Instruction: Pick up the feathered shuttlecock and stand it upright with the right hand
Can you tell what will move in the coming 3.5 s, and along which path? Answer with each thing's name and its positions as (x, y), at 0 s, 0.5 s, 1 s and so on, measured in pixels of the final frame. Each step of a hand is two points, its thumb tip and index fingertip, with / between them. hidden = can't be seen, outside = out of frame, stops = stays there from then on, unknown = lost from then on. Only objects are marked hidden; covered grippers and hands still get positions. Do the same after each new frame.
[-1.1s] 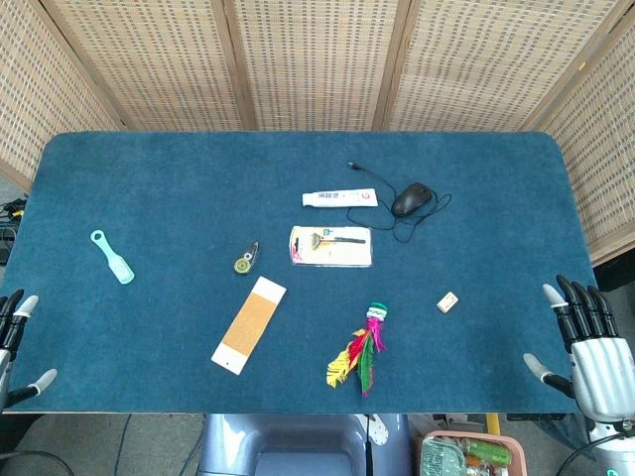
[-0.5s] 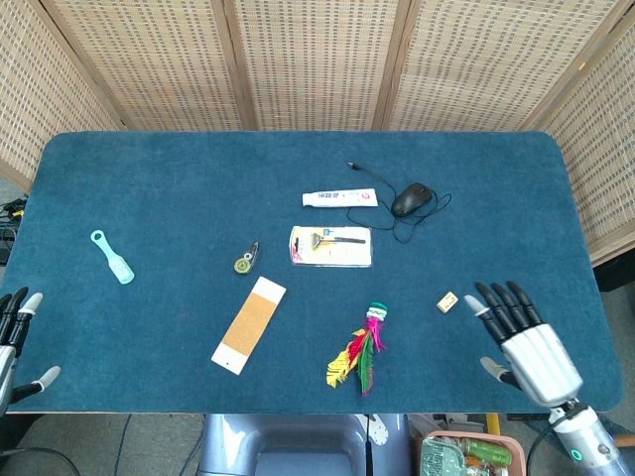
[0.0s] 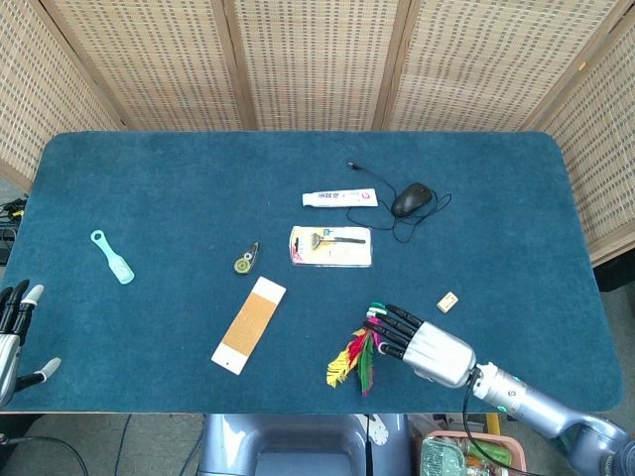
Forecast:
colorful feathered shuttlecock: (361, 348) (361, 348) (361, 348) (361, 348) (362, 349) (360, 346) (356, 331) (365, 311)
right robot hand: (405, 365)/(381, 348) (380, 373)/(365, 360) (368, 374)/(354, 364) (365, 370)/(353, 365) (361, 367)/(353, 363) (356, 357)/(349, 353) (349, 332)/(345, 325) (369, 300)/(365, 295)

